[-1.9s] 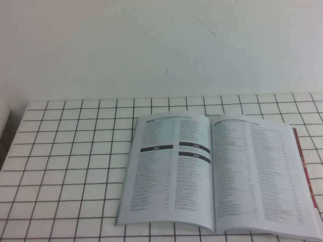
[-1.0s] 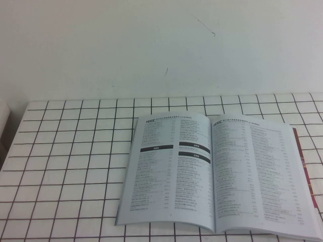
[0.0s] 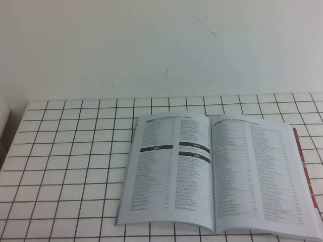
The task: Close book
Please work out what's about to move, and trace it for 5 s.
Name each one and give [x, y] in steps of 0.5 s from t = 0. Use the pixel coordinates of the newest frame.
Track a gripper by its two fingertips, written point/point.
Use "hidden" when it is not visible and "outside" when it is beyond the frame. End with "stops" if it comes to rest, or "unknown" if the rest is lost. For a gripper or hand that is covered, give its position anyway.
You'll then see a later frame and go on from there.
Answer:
white catalogue book: [215, 174] [215, 174] [215, 174] [215, 174] [215, 174] [215, 174] [215, 174] [215, 174] [231, 174] [248, 170] [255, 173]
left gripper: outside outside outside outside outside [139, 167]/[138, 175] [139, 168]/[138, 175] [140, 169]/[139, 176] [160, 173]/[161, 185] [195, 154]/[195, 163] [128, 109]/[123, 134]
right gripper: outside outside outside outside outside [276, 184]/[279, 191] [274, 185]/[278, 193] [273, 187]/[276, 195] [270, 186]/[273, 194] [275, 183]/[278, 190] outside

